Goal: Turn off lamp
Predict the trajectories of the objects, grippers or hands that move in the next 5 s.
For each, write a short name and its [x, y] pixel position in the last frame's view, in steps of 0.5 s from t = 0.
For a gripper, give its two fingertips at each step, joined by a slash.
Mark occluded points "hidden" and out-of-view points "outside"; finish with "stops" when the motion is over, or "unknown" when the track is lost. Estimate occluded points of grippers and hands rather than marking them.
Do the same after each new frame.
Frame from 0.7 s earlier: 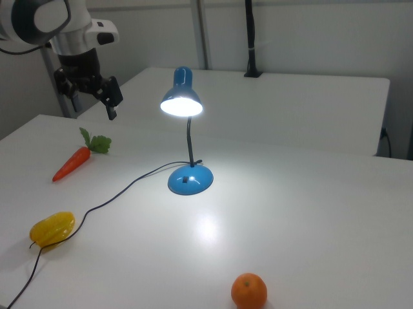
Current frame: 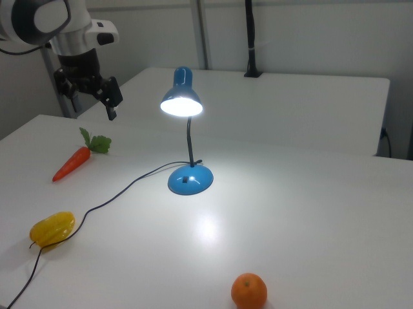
gripper: [119, 120]/[89, 113] [119, 120]/[89, 113] [123, 119]/[93, 115] [121, 120]/[97, 118] [113, 121]/[108, 120] [111, 123]/[110, 123] [120, 140]/[120, 140] [157, 148]/[157, 148] [179, 163]/[178, 163] [190, 181]/[190, 181] [191, 185]/[191, 185]

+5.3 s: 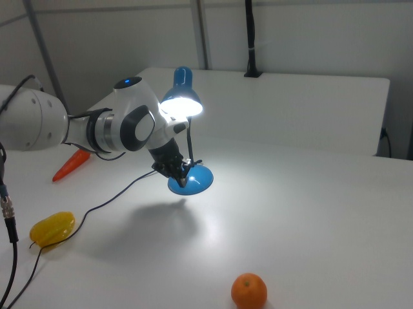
gripper: [191, 186]/[191, 186] [194, 185]/[194, 185] [194, 184]/[194, 184] [195, 184]/[194, 184] [194, 185]/[193, 185] [193, 180]/[193, 180] [193, 180]/[193, 180] [193, 185]/[193, 185] [193, 196]/[193, 196] [182, 196]/[180, 196] [170, 174]/[147, 175]

